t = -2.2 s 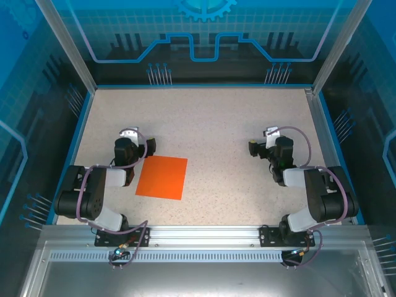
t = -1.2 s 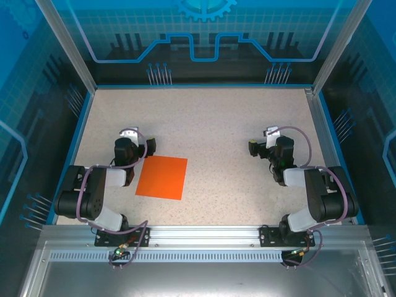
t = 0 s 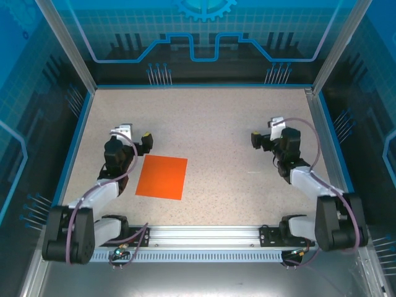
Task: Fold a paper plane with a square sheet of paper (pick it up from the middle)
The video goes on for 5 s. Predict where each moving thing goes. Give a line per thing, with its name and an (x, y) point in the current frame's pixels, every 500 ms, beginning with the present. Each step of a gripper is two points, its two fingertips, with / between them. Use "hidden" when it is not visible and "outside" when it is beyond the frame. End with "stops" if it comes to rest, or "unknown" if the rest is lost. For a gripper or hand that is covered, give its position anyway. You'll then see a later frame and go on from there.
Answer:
orange square paper sheet: (162, 177) (162, 177) (162, 177) (162, 177) (163, 178) (172, 179) (190, 179) (190, 179) (201, 180) (210, 181) (210, 181)
robot's left gripper: (126, 133)/(147, 133) (119, 137)/(138, 130) (121, 151)/(139, 140) (123, 159)/(140, 147) (123, 163)/(140, 151) (127, 164)/(144, 152) (136, 164)/(151, 154) (136, 164)/(151, 154) (146, 165)/(160, 156) (157, 172)/(173, 165) (152, 173)/(169, 165)
robot's right gripper: (256, 133)/(277, 129) (254, 133)/(272, 139) (196, 151)/(213, 151) (159, 177)/(176, 173) (154, 188)/(170, 183) (175, 186)/(189, 183) (190, 182)/(205, 178) (182, 178)/(196, 174) (202, 175)/(217, 176) (202, 175)/(218, 175) (186, 182)/(199, 177)

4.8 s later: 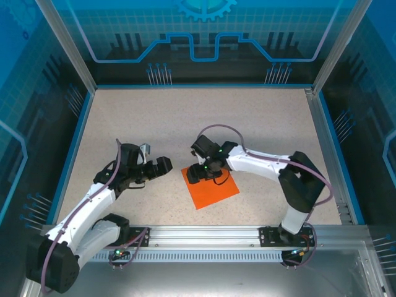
robot's left gripper: (154, 172)/(170, 165) (151, 170)/(168, 161) (152, 170)/(168, 160) (152, 166)/(168, 157) (149, 154)/(166, 147) (148, 158)/(166, 151) (149, 161)/(166, 154) (151, 164)/(168, 158) stops
robot's right gripper: (192, 180)/(205, 176) (185, 181)/(198, 177) (184, 173)/(198, 172) (193, 162)/(211, 158) (198, 162)/(214, 157) (197, 174)/(215, 168) (197, 180)/(218, 175) (198, 180)/(219, 177) (199, 180)/(218, 177) (204, 179)/(214, 177) (202, 167)/(208, 168)

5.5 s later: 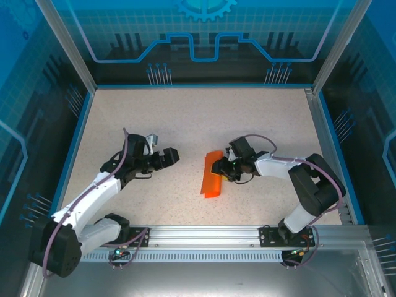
orange square paper sheet: (213, 174) (212, 172) (209, 169) (210, 169) (208, 165) (207, 166) (207, 170) (204, 170) (205, 165) (207, 160) (204, 161)
robot's left gripper: (162, 163)/(178, 156) (171, 164)/(187, 158) (171, 161)/(187, 155) (171, 157)/(188, 152) (171, 157)/(188, 151) (173, 157)/(189, 151) (173, 158)/(189, 152) (174, 159)/(190, 153) stops
robot's right gripper: (212, 172)/(219, 176) (211, 169)/(218, 172) (208, 166)/(217, 171) (210, 167)/(217, 171) (209, 160)/(215, 165) (209, 162)/(215, 167) (206, 168)/(216, 171) (204, 168)/(211, 170) (205, 151)/(211, 155) (213, 147)/(218, 151) (205, 163)/(214, 167)

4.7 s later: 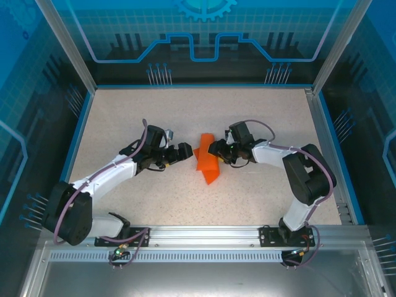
orange square paper sheet: (207, 158) (202, 163) (196, 167) (194, 168) (194, 167) (198, 167) (206, 168) (210, 169) stops
robot's left gripper: (175, 160)/(191, 153) (175, 161)/(191, 154) (175, 161)/(191, 154) (175, 162)/(191, 155) (170, 160)/(187, 151) (168, 157)/(185, 148) (169, 158)/(186, 148) (176, 160)/(193, 152) (186, 166)/(198, 160) (188, 165)/(200, 160) (190, 165)/(201, 160)
robot's right gripper: (209, 152)/(215, 157) (203, 162)/(211, 165) (193, 167)/(203, 169) (193, 168)/(201, 169) (193, 166)/(198, 167) (194, 164)/(199, 165) (204, 161)/(210, 162) (209, 167)/(216, 170) (209, 169)/(221, 173) (213, 170)/(227, 173) (210, 170)/(229, 173)

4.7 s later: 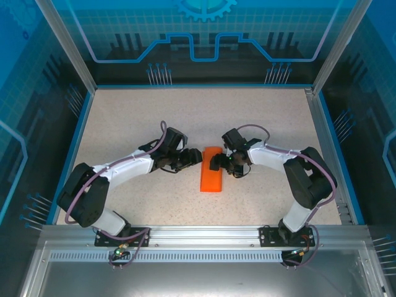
robot's left gripper: (190, 165)/(201, 160) (190, 165)/(201, 160) (193, 164)/(198, 162) (193, 165)/(198, 162) (196, 164)/(198, 163) (196, 164)/(198, 163) (196, 164)/(198, 163) (196, 163)/(198, 161) (201, 165)/(201, 165) (204, 166)/(204, 166) (203, 169)/(203, 169)

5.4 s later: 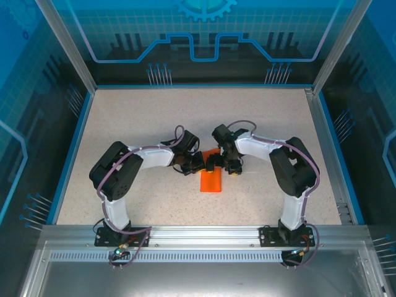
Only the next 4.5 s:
robot's right gripper: (211, 172)/(230, 174) (217, 156)/(226, 159) (215, 166)/(215, 166) (219, 177)/(219, 177) (220, 176)/(221, 177) (220, 181)/(221, 182) (218, 180)/(219, 181) (217, 188)/(217, 188) (217, 191)/(218, 192) (219, 192)/(220, 192)

